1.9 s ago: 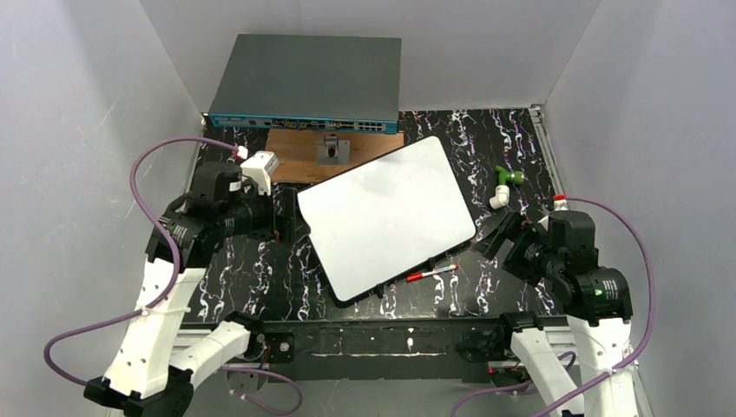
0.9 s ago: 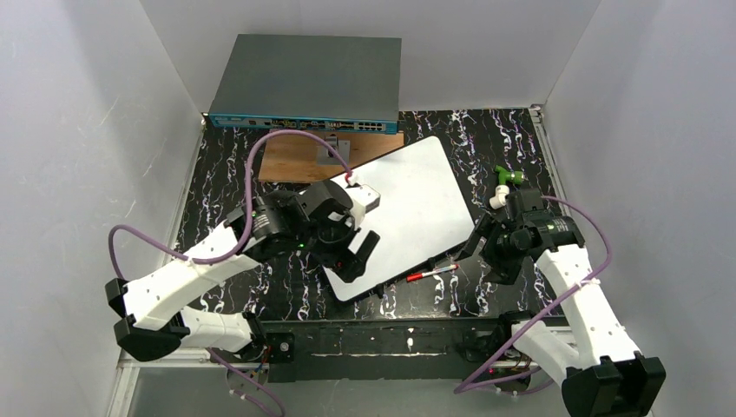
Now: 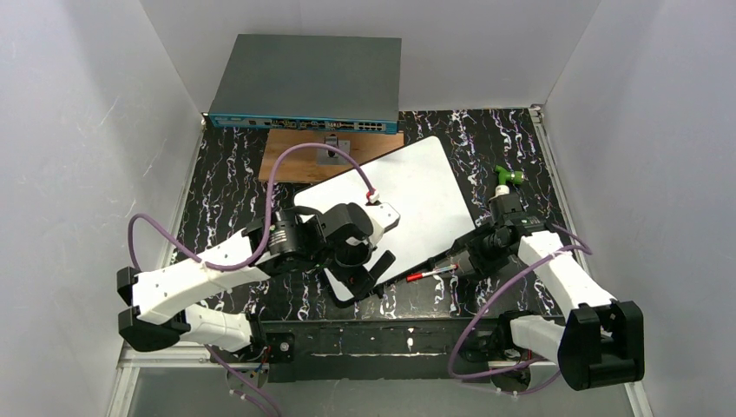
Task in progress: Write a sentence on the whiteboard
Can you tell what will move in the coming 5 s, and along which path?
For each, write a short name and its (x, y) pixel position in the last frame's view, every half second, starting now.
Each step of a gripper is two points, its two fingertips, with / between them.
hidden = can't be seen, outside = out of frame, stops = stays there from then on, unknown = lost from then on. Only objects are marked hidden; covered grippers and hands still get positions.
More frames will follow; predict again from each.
white marker pen: (435, 272) (435, 272) (435, 272) (435, 273) (435, 276) (442, 280) (453, 275) (461, 250) (463, 217) (464, 194) (467, 188)
red marker cap: (414, 278) (414, 278) (414, 278) (414, 278) (415, 283) (423, 289) (436, 286) (444, 261) (442, 231) (440, 211) (440, 207)
robot's left gripper: (351, 254)/(375, 283) (341, 253)/(366, 282) (338, 255)/(362, 284) (332, 254)/(356, 284) (333, 255)/(358, 284) (344, 255)/(368, 284) (369, 251)/(394, 279) (411, 226)/(435, 250) (411, 202)/(424, 214) (434, 207)/(441, 215) (449, 215)/(449, 215)
robot's right gripper: (449, 253)/(460, 275) (447, 255)/(453, 272) (449, 268)/(454, 280) (447, 268)/(451, 277) (446, 272)/(447, 276) (453, 274)/(455, 277) (467, 262)/(469, 265) (478, 227)/(480, 230) (482, 192)/(483, 194) (480, 172)/(480, 175) (478, 172)/(479, 174)

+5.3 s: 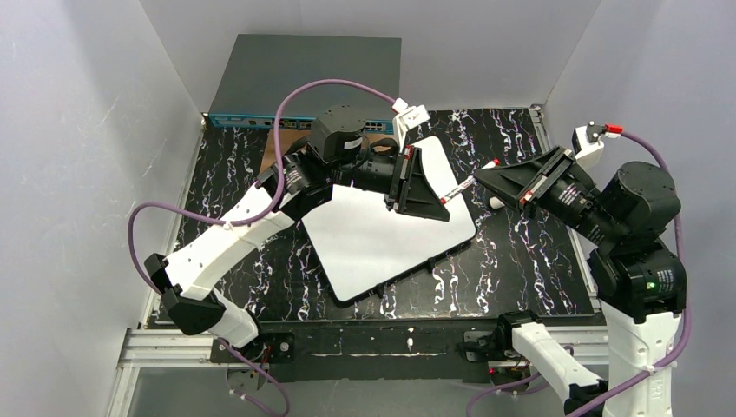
white marker pen: (468, 183) (471, 186) (471, 192) (474, 199) (477, 205) (477, 204) (476, 204) (473, 208) (468, 216) (466, 225) (465, 241)
red marker cap: (440, 204) (438, 208) (434, 213) (439, 216) (443, 220) (442, 219) (442, 219) (439, 222) (415, 233) (381, 244) hidden
robot's left gripper: (448, 215)/(449, 216) (447, 218)/(447, 219) (442, 229)/(442, 230) (448, 231)/(448, 231) (449, 233)/(449, 234) (449, 234)/(449, 235) (449, 235)/(449, 235) (447, 235)/(448, 236) (406, 247)/(407, 249) (357, 250)/(358, 250) (284, 265)/(286, 265)
robot's right gripper: (477, 172)/(477, 174) (463, 192)/(461, 194) (465, 199)/(462, 196) (462, 190)/(459, 189) (460, 209)/(458, 207) (460, 207)/(458, 206) (458, 203)/(457, 202) (456, 203)/(456, 204) (460, 208)/(461, 211) (465, 219)/(467, 222) (461, 236)/(464, 238)

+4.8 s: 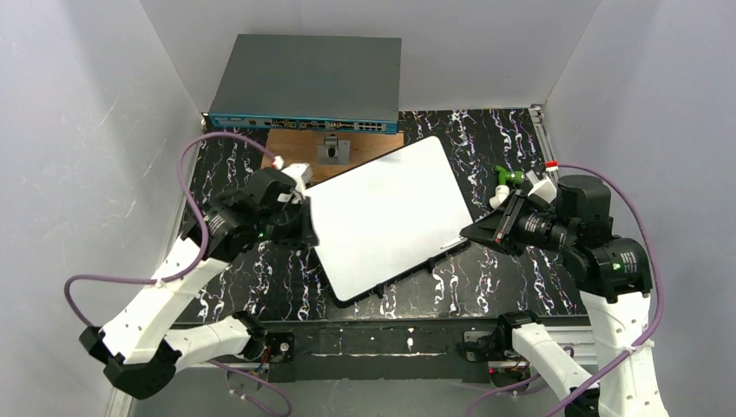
white marker pen: (466, 240) (465, 245) (467, 248) (469, 250) (469, 250) (466, 249) (464, 254) (462, 260) stops
robot's left gripper: (317, 241)/(318, 241) (272, 277)/(274, 276) (276, 283)/(278, 283) (268, 286)/(283, 275) (245, 255)/(279, 240) (299, 182)/(327, 186) (326, 180)/(345, 184) (320, 172)/(342, 173) (323, 176)/(344, 180) (324, 178)/(342, 185) (321, 203)/(338, 207)
robot's right gripper: (463, 231)/(465, 233) (462, 238)/(464, 241) (463, 244)/(465, 246) (464, 245)/(467, 247) (465, 246)/(468, 248) (460, 244)/(463, 245) (463, 249)/(465, 250) (462, 253)/(464, 254) (457, 254)/(460, 255) stops

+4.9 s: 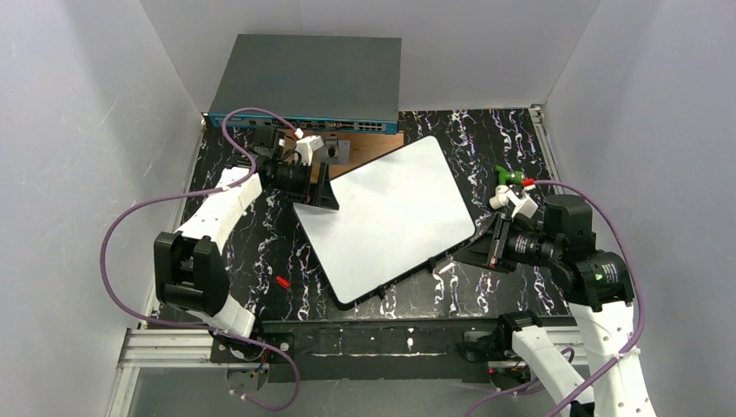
white marker pen: (458, 260) (459, 261) (456, 260) (453, 237) (438, 216) (423, 209) (387, 216) (366, 227) (356, 225) (356, 221) (360, 215)
robot's left gripper: (321, 203)/(338, 207) (330, 203)/(336, 204) (331, 204)/(337, 205) (333, 202)/(340, 206) (333, 202)/(339, 209) (332, 205)/(339, 213) (336, 204)/(343, 211) stops
robot's right gripper: (456, 255)/(458, 256) (456, 257)/(458, 259) (453, 256)/(456, 257) (449, 231)/(451, 232) (439, 209)/(441, 210) (419, 204)/(421, 204) (378, 214)/(380, 212) (357, 224)/(359, 222) (348, 223)/(350, 221) (346, 221)/(348, 219) (348, 216)/(351, 214)

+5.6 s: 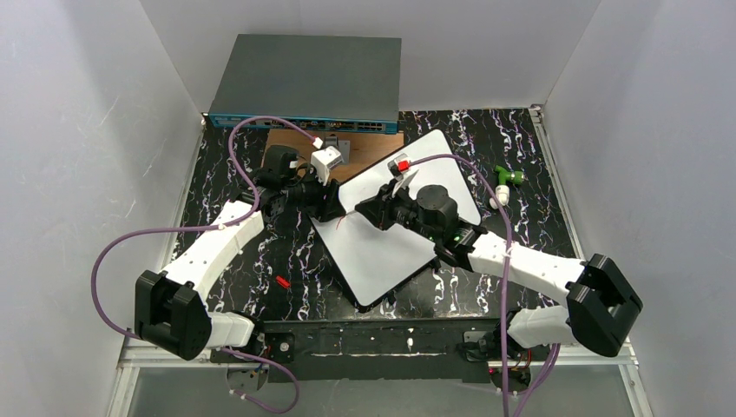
white marker pen: (365, 208) (367, 208) (364, 214) (362, 214) (364, 217) (369, 221) (374, 225) (381, 214) (385, 207) (382, 207) (378, 207)
robot's right gripper: (358, 204)/(360, 203) (364, 200)/(366, 198) (357, 213)/(360, 211) (354, 213)/(356, 212) (353, 208)/(355, 206) (359, 216)/(361, 214) (365, 222)/(368, 221) (373, 217)/(375, 215) (375, 198)/(378, 197) (370, 199)/(372, 198) (368, 204)/(371, 203)

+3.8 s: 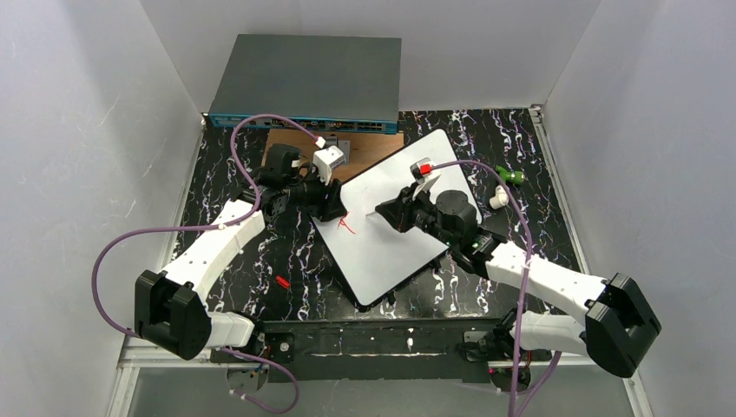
white marker pen: (386, 207) (383, 207) (379, 207) (380, 208) (385, 205) (386, 201) (384, 198) (379, 200) (377, 202) (389, 195) (397, 190)
robot's right gripper: (378, 206)/(380, 204) (371, 198)/(373, 197) (368, 202)/(370, 201) (373, 210)/(375, 209) (378, 206)/(381, 205) (378, 198)/(381, 197) (375, 196)/(377, 195) (369, 201)/(371, 200) (369, 201)/(371, 199) (384, 189)/(387, 188) (392, 188)/(394, 188)

